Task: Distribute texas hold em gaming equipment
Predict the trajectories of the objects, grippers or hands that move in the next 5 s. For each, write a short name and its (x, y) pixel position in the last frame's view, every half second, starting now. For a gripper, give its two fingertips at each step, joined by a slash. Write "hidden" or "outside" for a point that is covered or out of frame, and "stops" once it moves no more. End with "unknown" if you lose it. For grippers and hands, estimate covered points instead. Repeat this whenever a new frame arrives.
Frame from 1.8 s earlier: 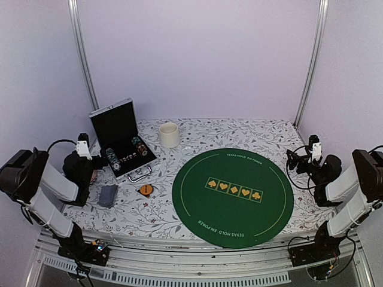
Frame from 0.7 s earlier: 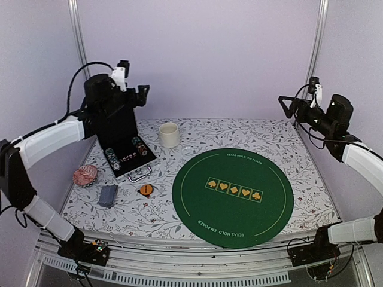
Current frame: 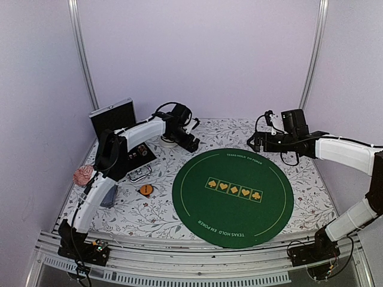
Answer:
clear round dealer button: (188, 151) hidden hidden hidden (243, 172) (240, 170) stops
orange big blind button: (146, 190) (146, 190) (146, 190) (146, 190) (146, 190) (146, 190) hidden hidden hidden (176, 179) (180, 172)
robot's left gripper: (181, 141)/(196, 149) (181, 149)/(192, 156) (183, 151)/(191, 156) (199, 144)/(206, 153) (239, 163)/(245, 173) (217, 142)/(231, 160) (140, 187)/(160, 198) (135, 185)/(150, 192) (144, 187)/(150, 190) (166, 183)/(173, 190) (180, 169)/(186, 179)
robot's right gripper: (247, 142)/(266, 143) (245, 144)/(264, 144) (247, 143)/(267, 143) (248, 141)/(267, 142) (253, 145)/(273, 150) (257, 140)/(277, 145) (202, 167)/(214, 166) (180, 179)/(189, 178) (176, 179)/(185, 179) (188, 171)/(196, 172) (188, 170)/(192, 172)

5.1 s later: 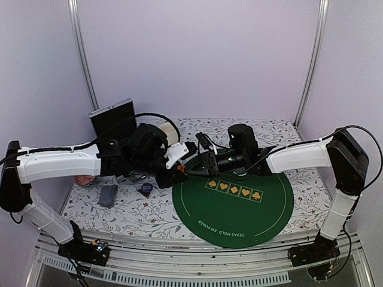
orange big blind button: (181, 170) (183, 174) (208, 190) (210, 190) (211, 191) (218, 186) (224, 182) (234, 204) (241, 226) stops
purple small blind button: (147, 188) (147, 188) (147, 188) hidden hidden hidden hidden hidden (186, 196) stops
robot's left gripper: (181, 168)/(187, 178) (177, 165)/(188, 185) (132, 173)/(152, 181) (133, 185)/(151, 192) (140, 186)/(153, 192) (144, 187)/(152, 191) (168, 169)/(176, 174) (184, 192)/(191, 199) (178, 185)/(193, 199) (137, 141)/(157, 147) (105, 136)/(122, 145)
robot's right gripper: (185, 171)/(189, 173) (186, 175)/(187, 176) (210, 192)/(211, 192) (212, 191)/(212, 192) (212, 193)/(213, 193) (212, 194)/(213, 194) (221, 182)/(222, 182) (245, 207)/(246, 207) (243, 227)/(245, 228) (242, 189)/(264, 190) (225, 167)/(239, 155)

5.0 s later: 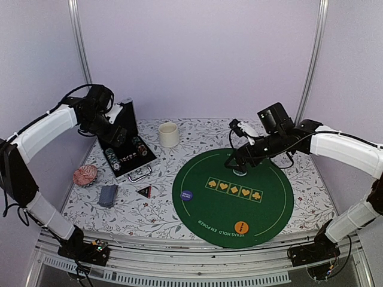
open aluminium poker chip case: (122, 141) (122, 141) (122, 141) (122, 141) (124, 139) (126, 137) (129, 134) (133, 132) stops
blue-green poker chip stack: (115, 164) (115, 164) hidden hidden hidden hidden hidden hidden (165, 130) (185, 157) (201, 192)
red-black poker chip stack: (142, 150) (142, 150) (142, 150) (142, 150) (143, 149) (144, 147) (148, 145) (152, 143) (153, 142) hidden (153, 142)
robot's left gripper: (106, 133)/(124, 142) (107, 156)/(118, 166) (109, 160)/(117, 168) (111, 162)/(119, 170) (114, 162)/(121, 170) (113, 159)/(120, 167) (119, 157)/(123, 162) (124, 153)/(126, 156) (127, 132)/(131, 134) (185, 161)/(188, 162) (200, 197)/(202, 198)
robot's right gripper: (225, 165)/(241, 154) (224, 170)/(234, 156) (223, 175)/(233, 161) (223, 179)/(232, 165) (223, 180)/(233, 167) (223, 182)/(232, 170) (223, 183)/(232, 171) (223, 183)/(232, 172) (222, 176)/(233, 166) (223, 165)/(237, 154) (212, 208)/(225, 194)

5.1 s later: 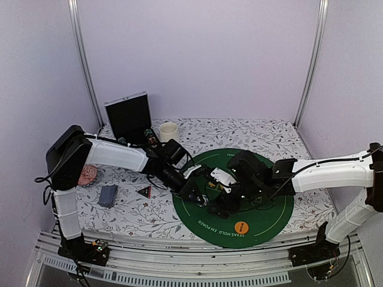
blue-green poker chip stack: (203, 200) (205, 201) (202, 205) (194, 205) (190, 204) stops
robot's left gripper: (200, 202)/(203, 203) (205, 205)/(207, 205) (198, 207)/(201, 207) (187, 208)/(190, 209) (184, 203)/(189, 204) (182, 199)/(189, 200) (177, 177)/(187, 180) (145, 127)/(155, 135) (149, 136)/(156, 145) stops
robot's right gripper: (208, 210)/(221, 195) (205, 210)/(219, 197) (210, 202)/(220, 199) (202, 205)/(210, 206) (196, 200)/(204, 200) (196, 198)/(205, 199) (201, 189)/(212, 189) (214, 171)/(225, 166) (216, 174)/(227, 168) stops

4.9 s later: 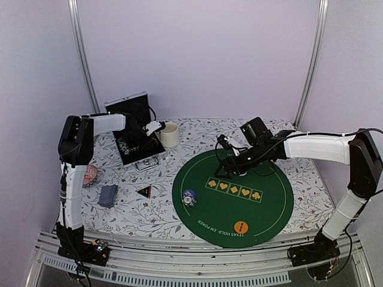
red-black poker chip stack: hidden hidden hidden (165, 123) (207, 176) (221, 201) (224, 203) (226, 203) (225, 203) (221, 203) (218, 204)
robot's left gripper: (150, 140)/(155, 148) (153, 142)/(157, 149) (151, 142)/(155, 147) (154, 111)/(159, 114) (212, 192)/(216, 194) (222, 207)/(227, 206) (225, 208)/(229, 206) (226, 200)/(230, 198) (226, 200)/(229, 199) (224, 200)/(228, 199) (217, 204)/(222, 202)
robot's right gripper: (216, 175)/(227, 170) (216, 176)/(227, 171) (217, 177)/(228, 171) (227, 162)/(241, 156) (234, 197)/(250, 188) (225, 211)/(238, 197) (220, 216)/(229, 198) (221, 211)/(227, 192) (222, 205)/(227, 190) (221, 203)/(225, 192) (216, 208)/(221, 199)

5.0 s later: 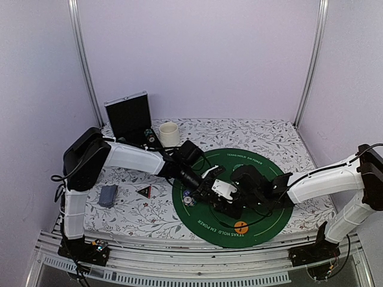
red-black poker chip stack: (218, 204) (220, 204) (224, 210) (221, 222) stops
robot's left gripper: (218, 204)/(223, 202) (213, 202)/(219, 200) (209, 195)/(214, 194) (202, 181)/(210, 184) (196, 178)/(205, 183) (198, 180)/(208, 188) (204, 188)/(214, 201) (208, 191)/(216, 203) (210, 193)/(215, 203) (211, 196)/(215, 205) (211, 197)/(215, 204)
robot's right gripper: (216, 208)/(220, 198) (218, 212)/(223, 203) (220, 217)/(226, 208) (218, 231)/(224, 223) (217, 228)/(224, 220) (215, 230)/(225, 218) (211, 218)/(228, 198) (221, 207)/(239, 188) (222, 209)/(241, 190) (223, 208)/(241, 189) (230, 188)/(250, 172)

